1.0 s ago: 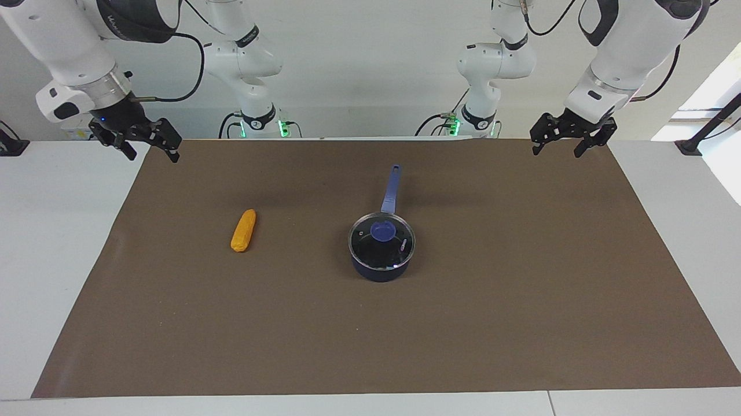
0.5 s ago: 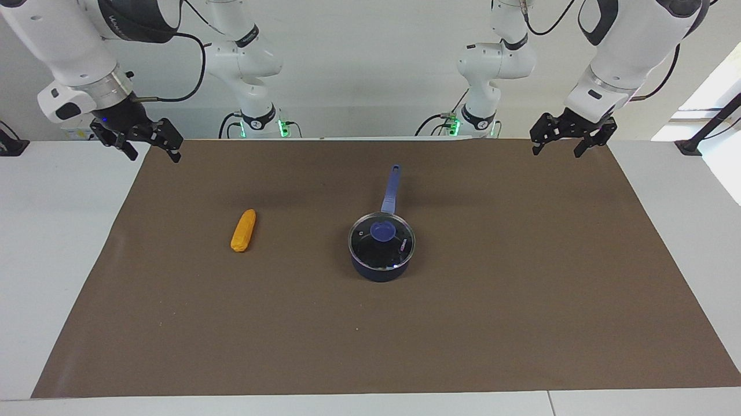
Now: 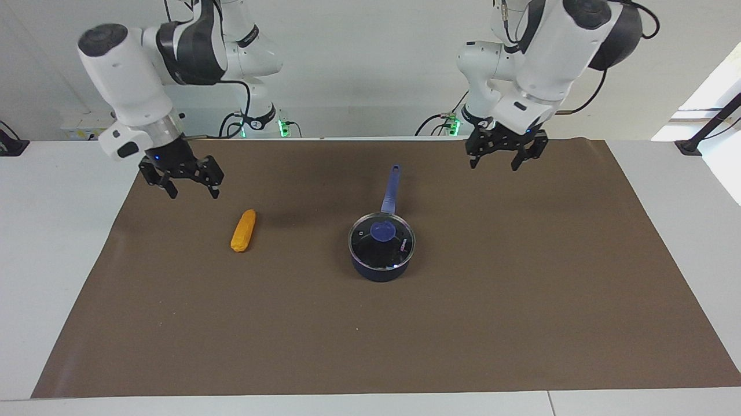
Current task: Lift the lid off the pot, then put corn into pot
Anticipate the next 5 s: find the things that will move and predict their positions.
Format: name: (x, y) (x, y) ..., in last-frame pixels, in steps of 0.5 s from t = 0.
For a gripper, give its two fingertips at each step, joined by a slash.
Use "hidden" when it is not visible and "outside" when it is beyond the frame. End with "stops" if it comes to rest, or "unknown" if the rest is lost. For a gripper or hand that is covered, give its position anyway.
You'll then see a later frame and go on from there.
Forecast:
yellow corn cob: (243, 230) (243, 230) (243, 230) (243, 230) (243, 229) (239, 218) (236, 208) (237, 202) (242, 201) stops
robot's left gripper: (476, 165)/(515, 167) (386, 217)/(422, 217) (380, 236)/(415, 234) (372, 234)/(408, 234) (368, 236)/(404, 236) (368, 239)/(403, 239) (362, 236)/(396, 237) (364, 232)/(398, 233) (364, 233)/(398, 234) stops
robot's right gripper: (175, 195)/(214, 195) (212, 224)/(244, 227) (230, 224)/(260, 228) (230, 230)/(258, 234) (235, 231)/(257, 234) (240, 228)/(253, 229) (229, 205)/(244, 206) (232, 201)/(247, 202) (237, 201)/(251, 202) stops

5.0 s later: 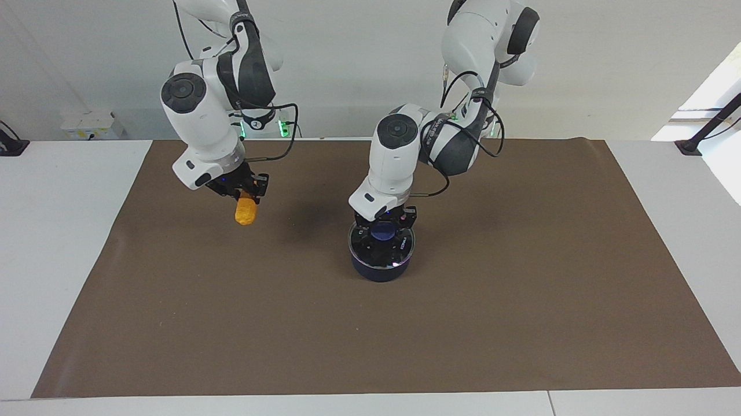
yellow corn cob: (247, 202) (262, 205) (323, 210) (379, 226) (381, 237) (378, 249) stops
glass lid with blue knob: (382, 239) (394, 227) (497, 231) (568, 242) (562, 244) (558, 245) stops
robot's left gripper: (370, 234)/(395, 234) (381, 220)/(407, 220) (484, 223)/(511, 224) (567, 235)/(592, 238) (557, 237)/(580, 241) (553, 238)/(576, 242) (551, 239)/(573, 243) (549, 236)/(581, 241) (563, 231)/(599, 237) (563, 190)/(601, 191) (550, 161)/(588, 161)
robot's right gripper: (242, 201)/(256, 201) (257, 204)/(271, 204) (310, 211)/(325, 211) (376, 226)/(390, 226) (374, 238)/(388, 238) (351, 229)/(385, 231) (230, 176)/(270, 180) (177, 144)/(220, 146) (160, 151)/(201, 155) stops

